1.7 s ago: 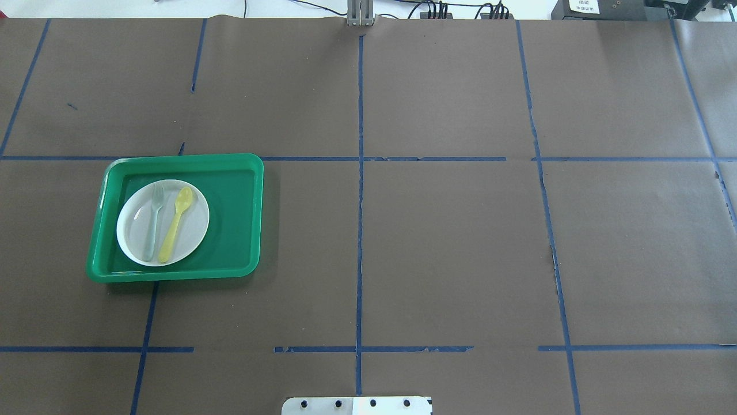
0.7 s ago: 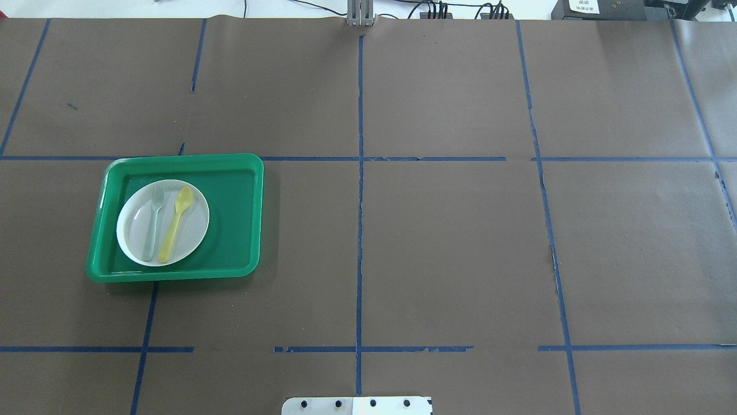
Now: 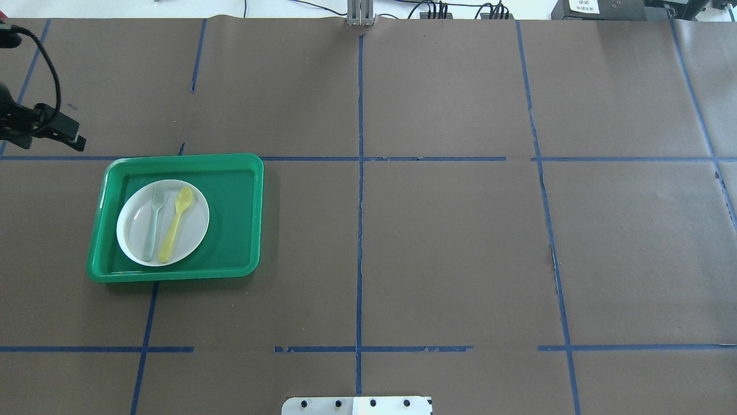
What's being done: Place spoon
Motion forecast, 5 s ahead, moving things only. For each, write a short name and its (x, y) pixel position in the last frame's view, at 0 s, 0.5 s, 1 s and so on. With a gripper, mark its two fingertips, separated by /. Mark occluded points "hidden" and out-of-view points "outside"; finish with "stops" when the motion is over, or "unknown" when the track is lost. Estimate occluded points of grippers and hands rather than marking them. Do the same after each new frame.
yellow plastic spoon: (176, 222) (176, 222) (176, 222) (176, 222) (176, 222) (177, 222) (178, 222) (177, 220) (158, 203) (156, 188) (182, 181)
robot's left gripper: (27, 143)/(78, 146) (83, 157)/(132, 163) (131, 185)/(175, 191) (149, 205)/(186, 210) (157, 217)/(190, 220) (160, 222)/(191, 226) (166, 224)/(187, 227) (175, 223)/(183, 224) (166, 216)/(173, 217) (140, 186)/(148, 186) (182, 183)/(190, 183)

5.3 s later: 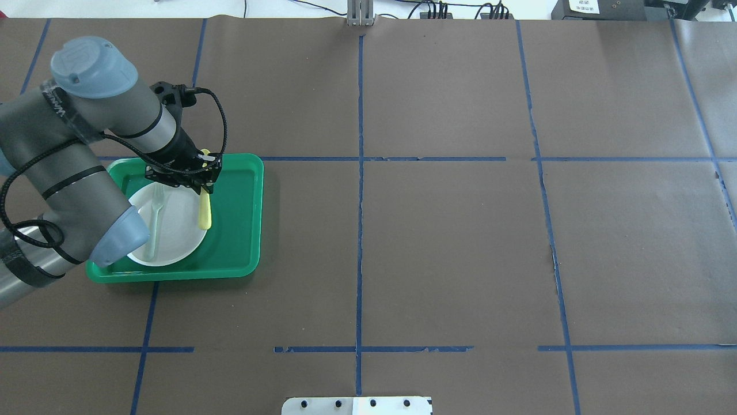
yellow plastic spoon: (205, 188) (226, 213) (232, 222) stops
robot's left gripper: (201, 191)/(209, 190) (223, 214)/(230, 213) (224, 224)/(238, 223) (208, 199)/(233, 196) (153, 139)/(199, 134) (36, 84)/(87, 92) outside outside outside stops

